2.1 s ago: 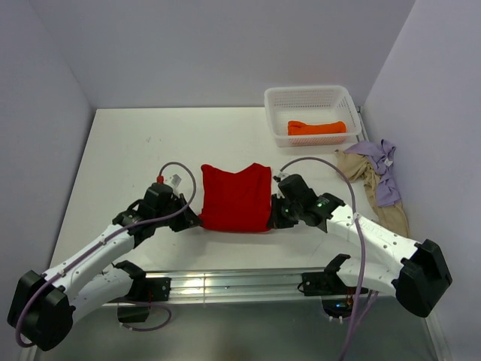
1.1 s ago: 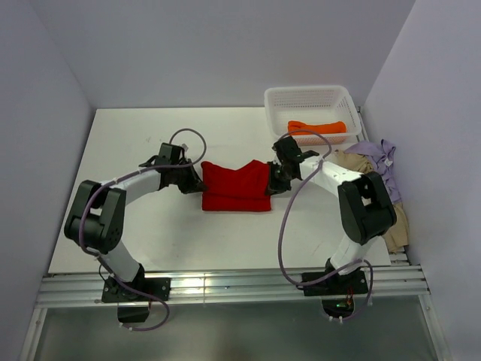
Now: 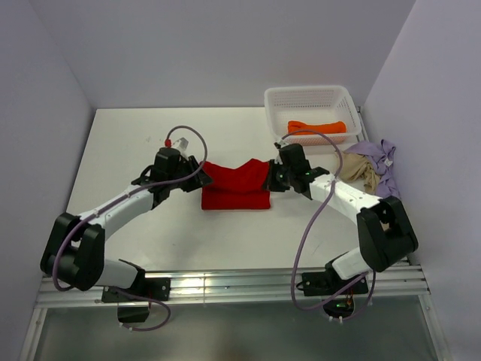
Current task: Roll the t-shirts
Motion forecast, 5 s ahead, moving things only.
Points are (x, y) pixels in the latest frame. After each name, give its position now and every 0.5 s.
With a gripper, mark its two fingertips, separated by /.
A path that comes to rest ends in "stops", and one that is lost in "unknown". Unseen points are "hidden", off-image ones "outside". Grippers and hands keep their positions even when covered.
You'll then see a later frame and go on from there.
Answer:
red t-shirt: (236, 187) (236, 187) (236, 187) (236, 186) (234, 188) (230, 196) (228, 202) stops
robot's left gripper: (208, 182)/(212, 180) (217, 187)/(219, 186) (215, 173)/(217, 172) (215, 173)/(216, 173) (215, 182)/(216, 182) (214, 182)/(216, 181) (191, 170)/(209, 163) (180, 207)/(196, 196) (189, 200)/(200, 188) (194, 192)/(195, 190) (193, 189)/(193, 189)
robot's right gripper: (262, 187)/(262, 187) (249, 188)/(249, 188) (247, 174)/(247, 174) (251, 179)/(251, 179) (255, 184)/(255, 184) (243, 217)/(243, 217) (234, 212)/(249, 208) (217, 214)/(234, 204) (216, 217)/(232, 206) (208, 218)/(223, 206) (199, 216)/(214, 202)

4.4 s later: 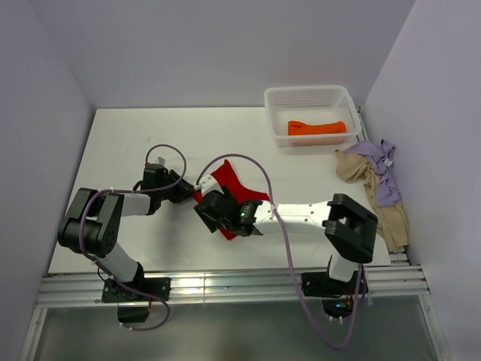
red t-shirt: (228, 202) (228, 200) (227, 200) (227, 200) (233, 203) (237, 200) (238, 200) (239, 199) stops
robot's left gripper: (194, 192)/(197, 189) (193, 189)/(193, 189) (196, 186)/(196, 186) (194, 188)/(196, 186) (184, 179)/(193, 171) (192, 184)/(200, 178) (198, 194)/(207, 189) (201, 196)/(211, 190) (206, 191)/(217, 183) (208, 188)/(219, 181) (210, 186)/(218, 181)
robot's right gripper: (210, 218)/(225, 207) (199, 216)/(214, 201) (206, 212)/(217, 200) (213, 206)/(213, 206) (216, 202)/(217, 202) (217, 207)/(217, 207) (220, 205)/(220, 205) (223, 204)/(223, 204) stops

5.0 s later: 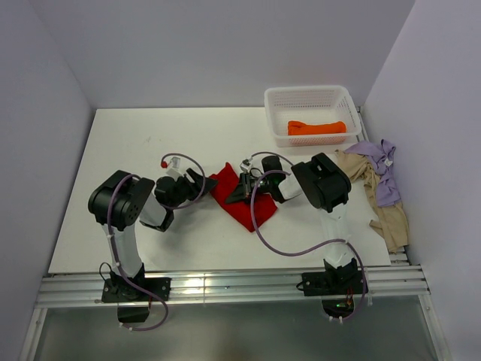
red t-shirt: (242, 199) (242, 199) (243, 199) (244, 199) (241, 202) (238, 205) (237, 206) stops
robot's left gripper: (210, 186)/(218, 181) (210, 187)/(216, 183) (209, 188)/(216, 184) (209, 189)/(217, 185) (207, 191)/(216, 186) (199, 190)/(213, 182) (190, 201)/(205, 192) (195, 195)/(208, 187) (202, 191)/(214, 182) (208, 190)/(217, 180) (211, 189)/(214, 186)
robot's right gripper: (225, 203)/(226, 203) (226, 202)/(227, 204) (226, 202)/(233, 204) (226, 210)/(239, 206) (229, 209)/(237, 205) (225, 211)/(225, 211) stops

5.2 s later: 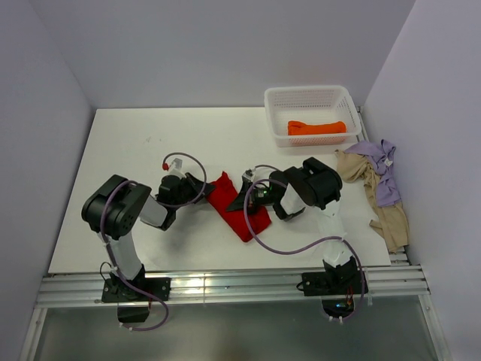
red t-shirt: (238, 209) (237, 210) (236, 213) (235, 216) (235, 219) stops
robot's left gripper: (213, 186)/(214, 186) (211, 188)/(212, 187) (210, 189)/(211, 189) (212, 192)/(212, 192) (211, 192)/(212, 192) (213, 191)/(214, 191) (215, 191)/(216, 191) (214, 193)/(214, 193) (217, 192)/(217, 192) (217, 192)/(217, 192) (215, 195)/(221, 193)
robot's right gripper: (226, 210)/(226, 212) (228, 203)/(234, 205) (236, 223)/(239, 222) (241, 228)/(241, 228) (236, 232)/(239, 231) (237, 227)/(255, 219) (216, 232)/(235, 216) (220, 224)/(237, 212) (216, 231)/(230, 217) (224, 224)/(233, 216) (232, 225)/(233, 224)

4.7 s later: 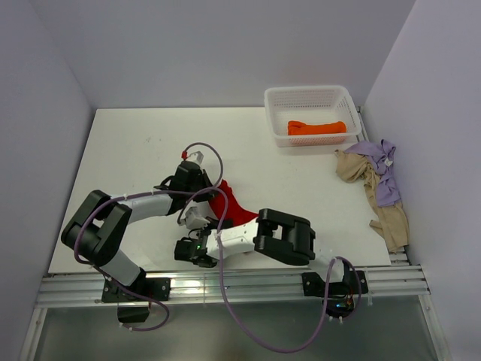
robot's left gripper: (217, 193)/(217, 193) (208, 192)/(220, 188) (199, 191)/(215, 185) (199, 196)/(215, 189) (205, 194)/(218, 188) (211, 196)/(211, 196) (202, 201)/(202, 201) stops
robot's right gripper: (231, 221)/(231, 221) (232, 228)/(233, 226) (228, 227)/(230, 226) (223, 227)/(225, 227) (223, 228)/(225, 227) (224, 227)/(225, 226) (223, 227)/(234, 222) (231, 217)/(251, 212) (255, 224)/(273, 230) (253, 229)/(267, 239) (250, 227)/(263, 236)

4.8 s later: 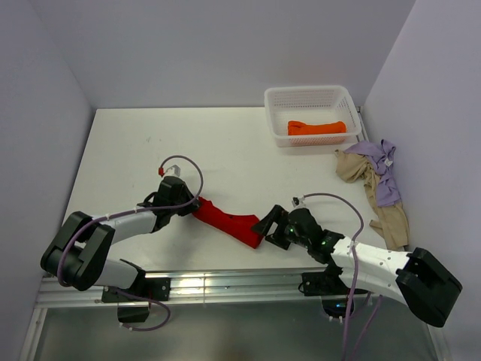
red t-shirt: (230, 223) (230, 223) (232, 224) (234, 225) (238, 220) (243, 212) (246, 209) (246, 210) (246, 210) (248, 207) (258, 162)
robot's left gripper: (200, 204)/(200, 204) (200, 204)/(200, 204) (202, 206)/(202, 206) (204, 206)/(204, 206) (209, 202)/(209, 202) (213, 199)/(213, 199) (208, 201)/(217, 197) (204, 206)/(217, 198) (211, 208)/(215, 205) (217, 205)/(217, 205) (233, 158)/(233, 158)
robot's right gripper: (251, 228)/(265, 237) (253, 229)/(261, 235) (253, 229)/(262, 235) (257, 232)/(257, 232) (261, 212)/(261, 212) (267, 208)/(267, 208) (270, 205)/(270, 205) (271, 205)/(271, 205) (270, 205)/(270, 205) (272, 203)/(272, 203) (278, 151)/(278, 151)

